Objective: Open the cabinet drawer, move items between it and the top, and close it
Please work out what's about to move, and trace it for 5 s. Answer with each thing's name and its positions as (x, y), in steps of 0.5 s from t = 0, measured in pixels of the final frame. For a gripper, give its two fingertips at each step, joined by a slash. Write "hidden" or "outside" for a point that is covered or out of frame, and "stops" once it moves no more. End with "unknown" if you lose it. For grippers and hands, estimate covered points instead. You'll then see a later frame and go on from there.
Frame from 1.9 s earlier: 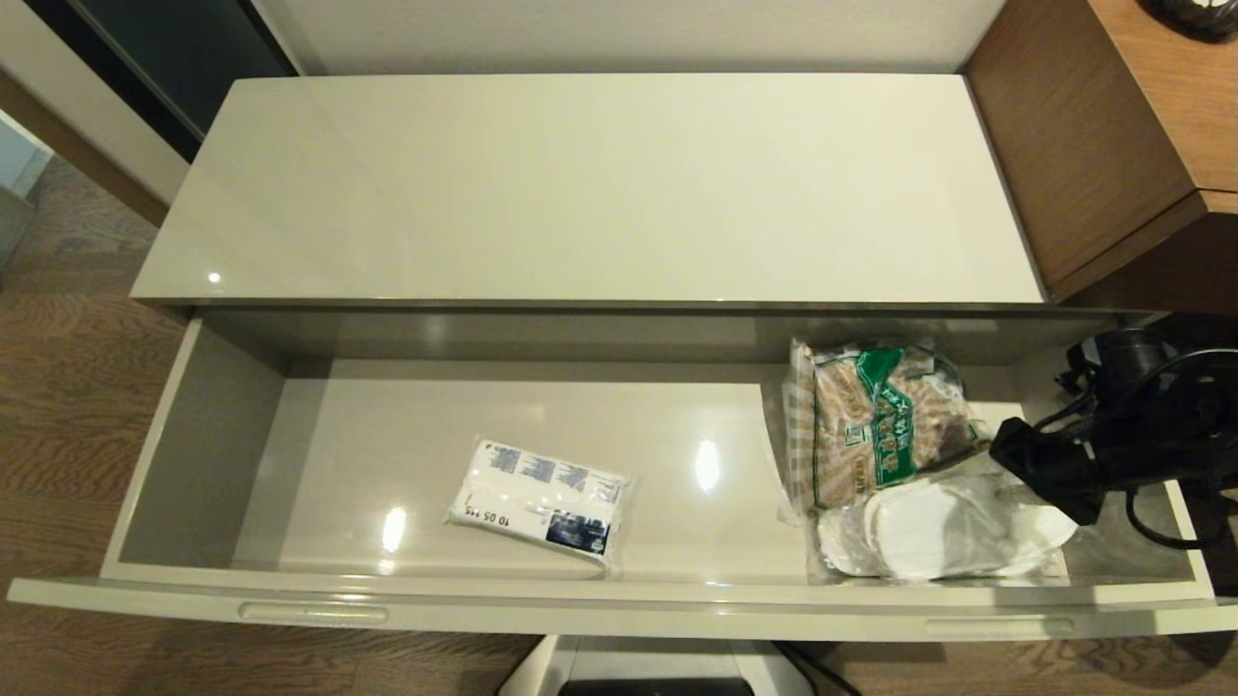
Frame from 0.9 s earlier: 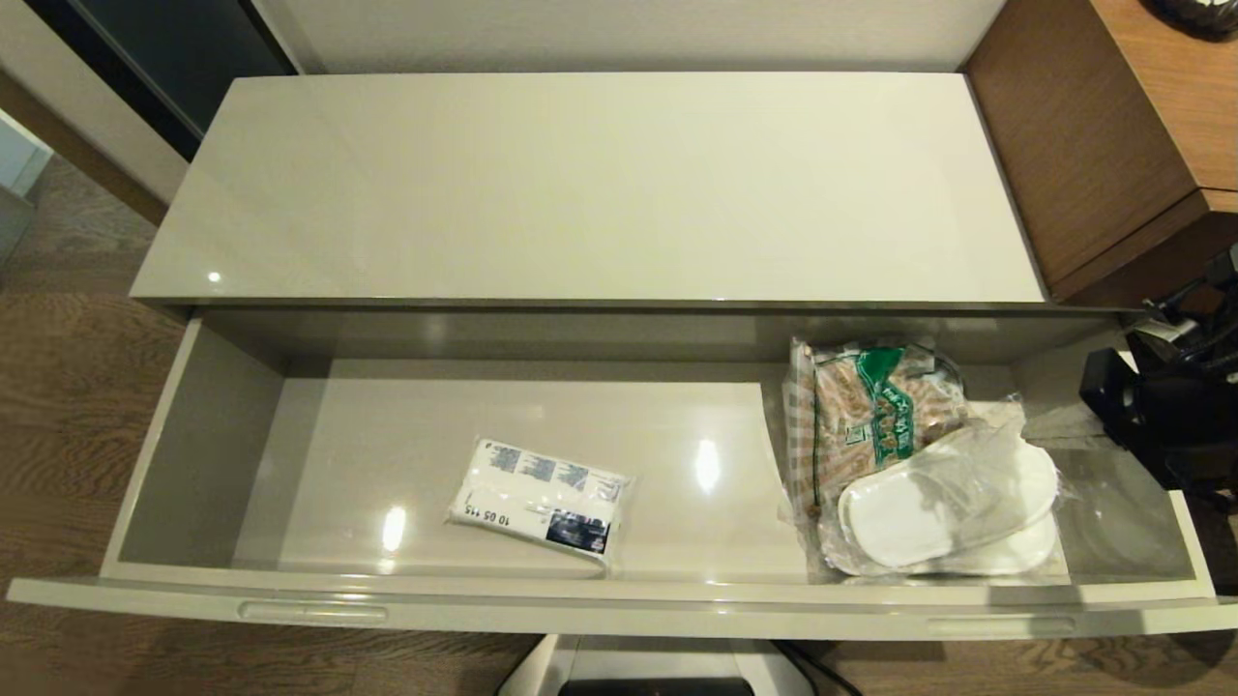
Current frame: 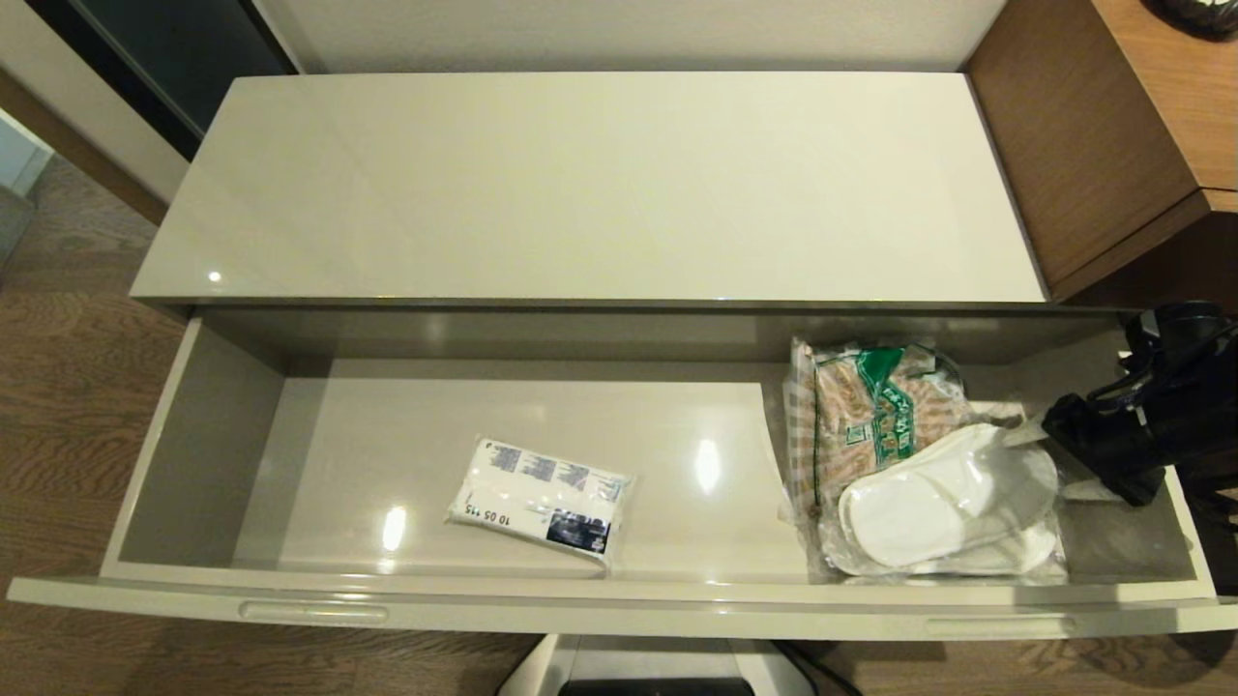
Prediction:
robot's right gripper: (1023, 441)/(1082, 490) (1041, 459)/(1108, 515) (1009, 457)/(1082, 517) (996, 453)/(1074, 517) (1001, 427)/(1081, 491) (973, 445)/(1052, 509) (958, 464)/(1035, 526) (955, 472)/(1032, 535) (954, 473)/(1030, 535) (954, 477)/(1020, 531) (969, 487)/(1004, 516)

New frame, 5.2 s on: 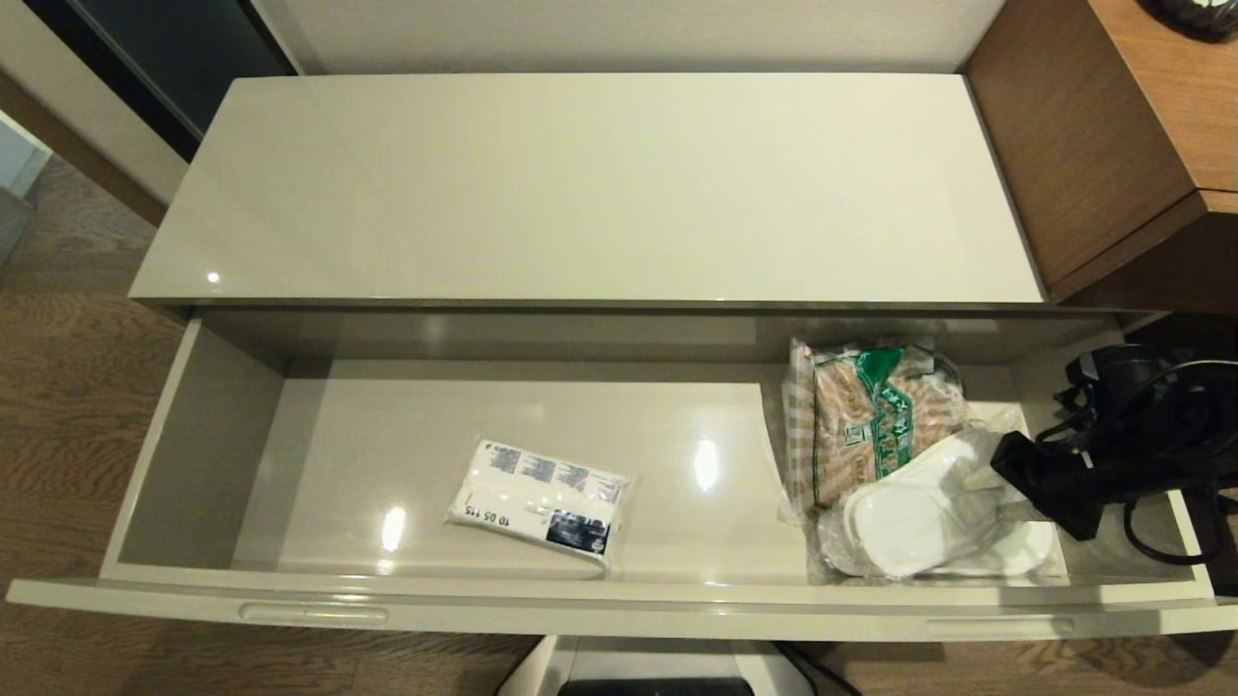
wrapped white slippers: (940, 505) (938, 499) (947, 460) (983, 424) (1058, 365) (1036, 320) (977, 281) (940, 249) stops
robot's right gripper: (974, 489)/(1001, 511) (994, 489)/(996, 491) (1010, 459)/(1012, 460) (1063, 416)/(1065, 418) (1174, 350)/(1176, 352) (1220, 238)/(1222, 241) (1043, 222)/(1045, 223) (1009, 237)/(1011, 237) (1030, 237)/(1032, 237) (1003, 247)/(1032, 243) (995, 227)/(1062, 218)

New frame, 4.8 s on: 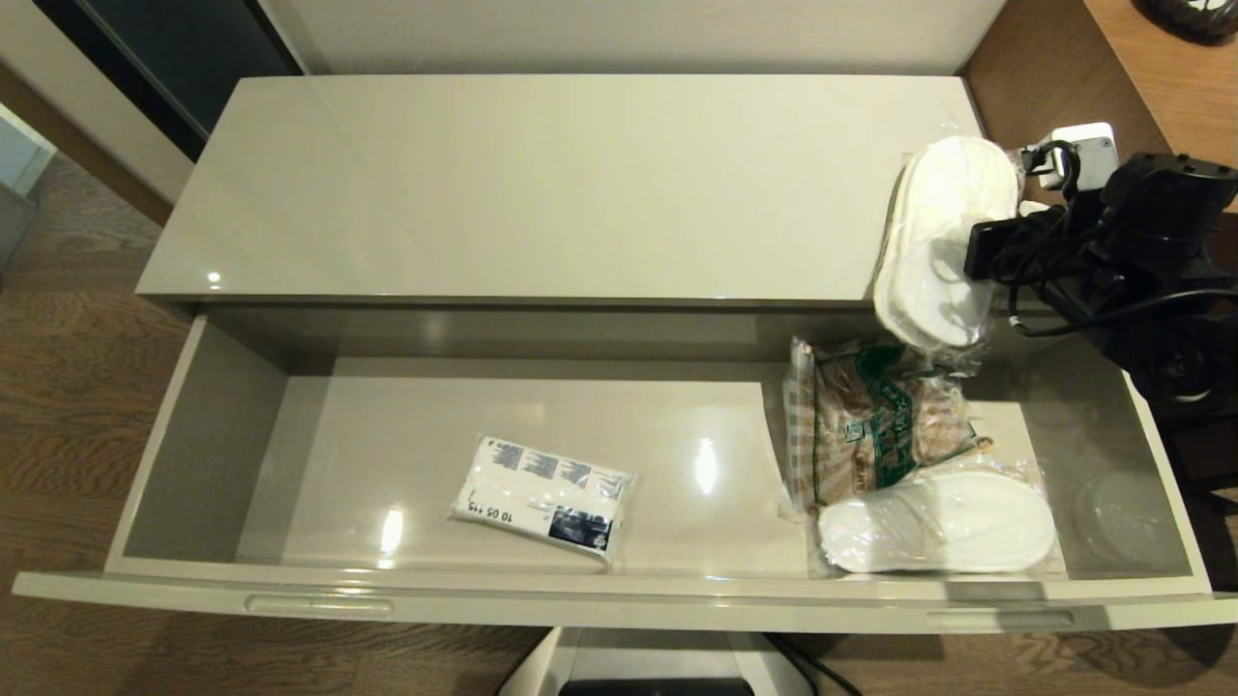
wrapped white slippers: (948, 246) (944, 246) (940, 247) (938, 247) (938, 247) (937, 239) (937, 231) (936, 222) (938, 212) (939, 203) (940, 195)
robot's right gripper: (992, 239)/(1045, 232) (1025, 187)/(1122, 172) (1132, 108)/outside outside outside (1104, 490)/(1108, 492) (903, 397)/(905, 397) (902, 334)/(904, 335) (959, 289)/(962, 290) (963, 287)/(965, 288) (1018, 314)/(1021, 315)

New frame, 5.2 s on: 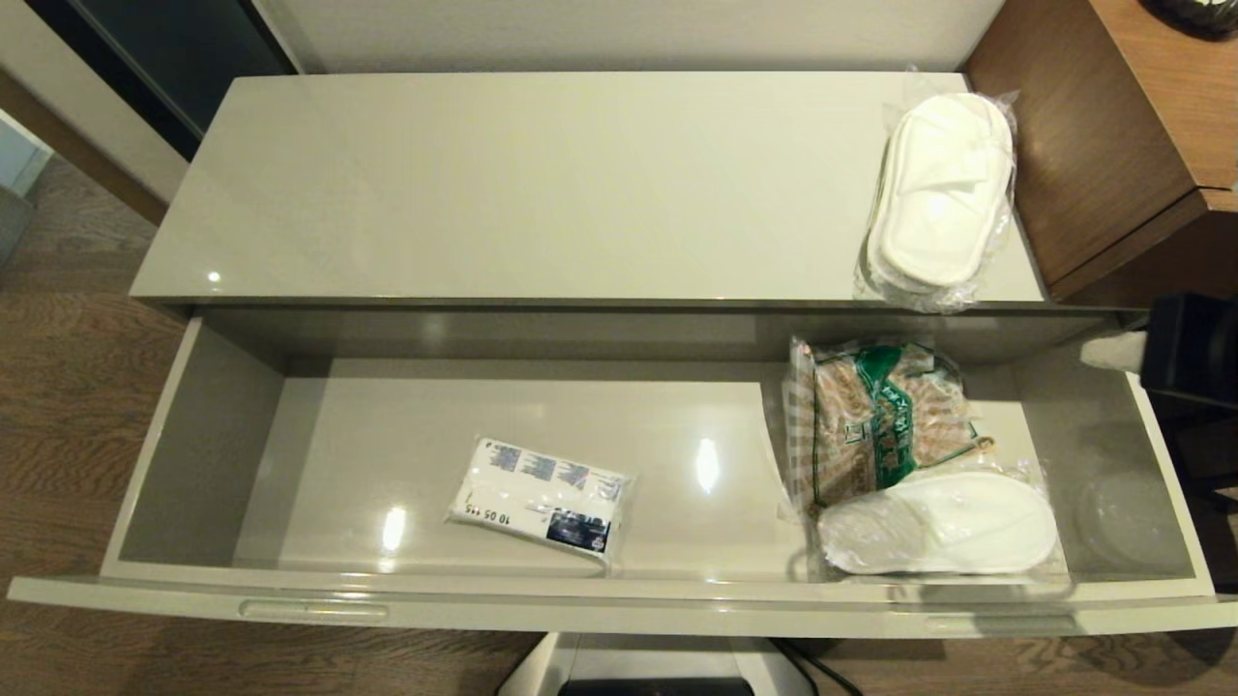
robot's right gripper: (1095, 350)/(1098, 350) outside outside outside outside outside outside stops

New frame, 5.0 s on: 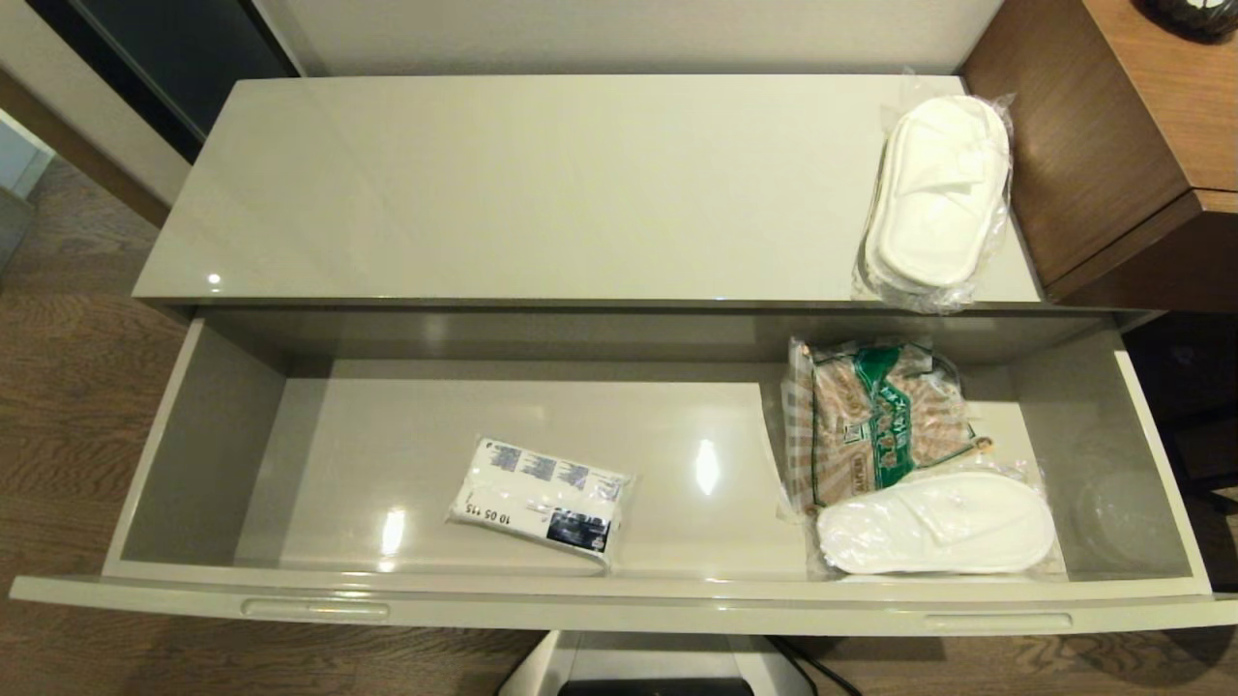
robot's left gripper: outside outside outside (258, 584)/(262, 583) (463, 508)/(500, 500) (506, 492)/(563, 482) (508, 498)/(575, 487) (483, 485)/(558, 464) (458, 465)/(525, 418) (441, 445)/(500, 389) (437, 452)/(504, 409)

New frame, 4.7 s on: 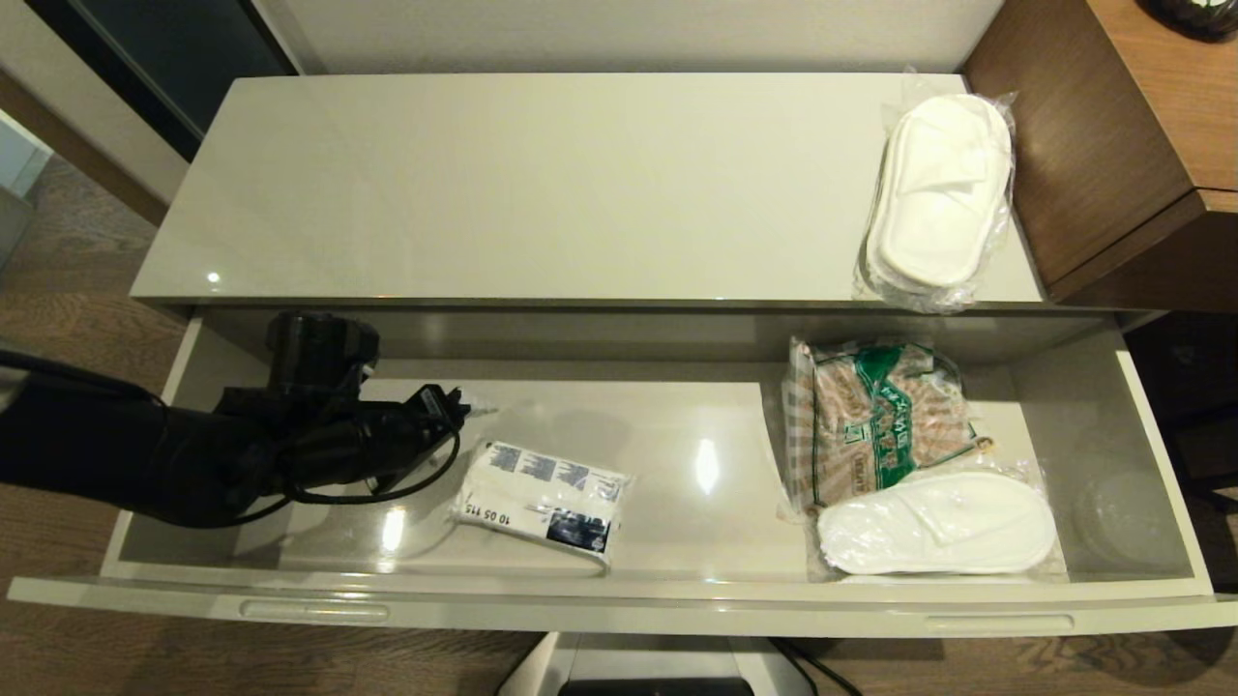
white and blue tissue packet: (542, 499) (542, 499) (542, 499) (542, 499) (542, 499) (543, 500) (557, 509) (593, 517) (628, 523) (640, 526) (640, 528)
robot's left gripper: (438, 460)/(501, 408) (446, 441)/(508, 390) (440, 456)/(500, 403) (434, 466)/(495, 411) (431, 481)/(493, 426) (438, 504)/(500, 448) (444, 530)/(508, 475) (487, 537)/(551, 486) (510, 546)/(577, 499) (524, 559)/(597, 520) (514, 536)/(594, 534)

